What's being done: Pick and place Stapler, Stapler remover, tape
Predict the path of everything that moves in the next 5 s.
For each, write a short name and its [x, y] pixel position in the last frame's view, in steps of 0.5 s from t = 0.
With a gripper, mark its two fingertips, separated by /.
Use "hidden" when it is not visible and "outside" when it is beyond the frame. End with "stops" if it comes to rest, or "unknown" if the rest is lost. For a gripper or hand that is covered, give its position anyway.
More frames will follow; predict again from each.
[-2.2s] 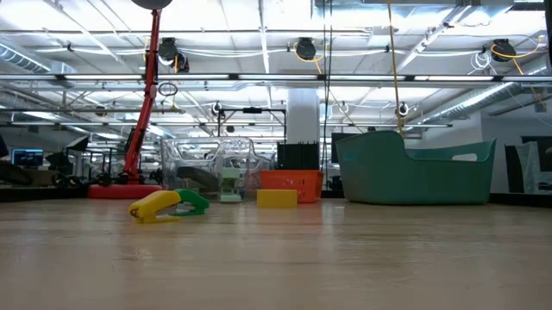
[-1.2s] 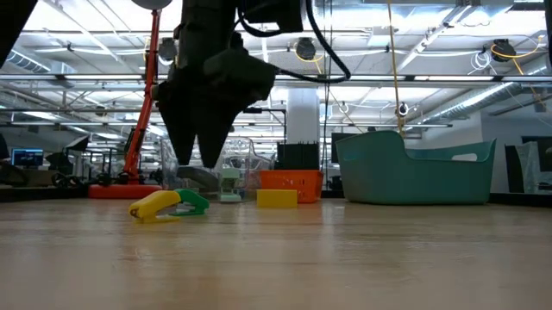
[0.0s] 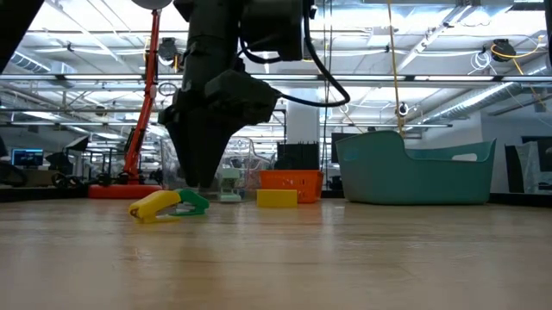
small green stapler: [186, 202] [186, 202] [203, 192] [224, 179] [271, 131] [323, 57] [344, 22] [319, 42] [256, 113] [230, 164] [230, 176]
robot's left gripper: [186, 184]/[197, 185] [148, 203]/[160, 207] [156, 207]/[165, 210] [169, 203]/[173, 204] [260, 138]/[267, 135] [319, 60]/[326, 53] outside [325, 48]/[330, 40] [254, 116]/[260, 113] [229, 161]/[235, 160] [231, 176]/[237, 174]

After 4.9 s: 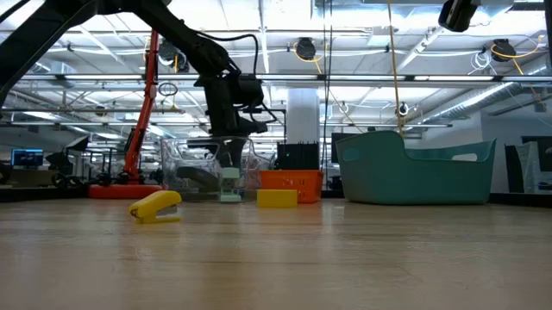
robot's left gripper: [233, 174]/[239, 172] [232, 185]/[238, 184] [228, 190]/[235, 190] [231, 190]/[238, 189] [230, 185]/[244, 184] [251, 149]/[260, 145] [249, 96]/[259, 89] [166, 96]/[178, 86] [152, 168]/[178, 161] [151, 181]/[169, 177] [163, 181]/[179, 178]

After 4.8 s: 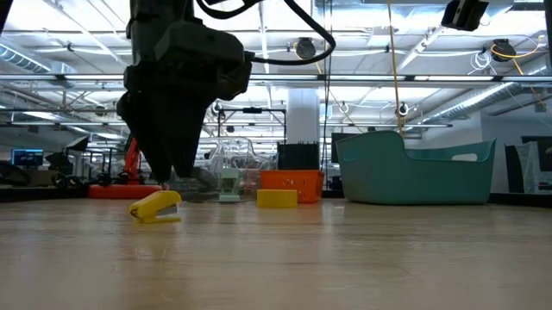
small yellow stapler: [155, 207] [141, 207] [141, 208] [147, 208] [222, 143] [252, 113] [241, 135] [244, 157] [247, 178] [243, 185] [239, 189]
pale mint stapler: [229, 185] [229, 185] [229, 185] [229, 185] [229, 185] [229, 185] [229, 185] [229, 185] [229, 185] [223, 185] [215, 184]
dark grey stapler: [198, 183] [198, 183] [198, 183] [198, 183] [198, 183] [198, 183] [198, 183] [198, 183] [198, 183] [193, 183] [187, 183]
robot's left gripper: [161, 181]/[179, 178] [134, 210]/[147, 212] [133, 214]/[144, 217] [135, 215]/[141, 216] [192, 188]/[199, 184] [251, 105]/[258, 103] [239, 145]/[245, 144] [247, 176]/[253, 175] [248, 187]/[255, 187] [245, 189]/[251, 190] [237, 191]/[243, 192]

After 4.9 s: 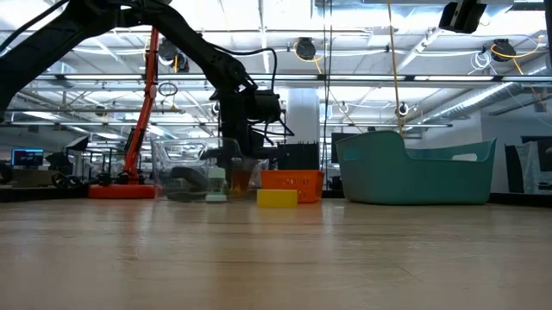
yellow tape roll: [277, 198] [277, 198] [277, 198] [277, 198] [277, 198] [277, 198] [277, 198] [287, 170] [335, 57] hidden hidden
robot's left gripper: [237, 191]/[244, 192] [231, 190]/[244, 192] [246, 151]/[258, 152] [279, 133]/[284, 132] [279, 163]/[280, 173] [268, 184]/[272, 192] [282, 199]/[287, 205] [280, 206]/[281, 206] outside outside outside

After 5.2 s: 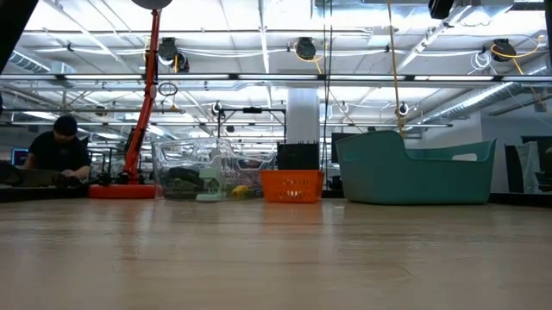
yellow tape roll: hidden hidden hidden hidden hidden [388, 64] [407, 112] [427, 161] hidden hidden hidden
robot's left gripper: outside outside outside outside [261, 24]/outside [270, 2]/outside outside stops
robot's right gripper: outside outside outside outside outside [393, 71]/[395, 72] [408, 139]/[411, 139] [437, 158]/[439, 157] [440, 171]/[442, 171] [435, 177]/[438, 176] [427, 172]/[436, 170]

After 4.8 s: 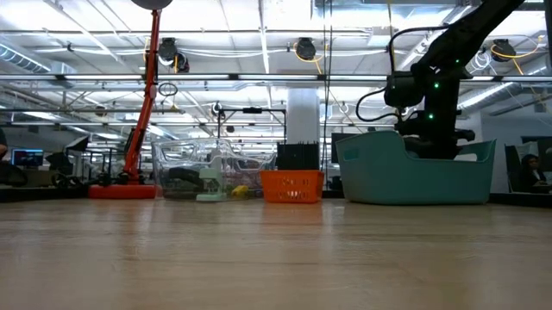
large teal plastic bin: [414, 171] [414, 171] [414, 171] [414, 171] [410, 172] [405, 172] [402, 173] stops
robot's left gripper: outside outside outside outside outside outside outside outside [267, 4]/outside [279, 18]/outside [278, 9]/outside
robot's right gripper: [434, 178]/[440, 176] [390, 123]/[398, 125] [433, 105]/[433, 105] [450, 173]/[450, 173] [424, 179]/[424, 179] [415, 178]/[415, 178] [419, 178]/[419, 178] [414, 177]/[414, 177] [391, 134]/[391, 134] [334, 118]/[334, 118] [305, 153]/[305, 153]

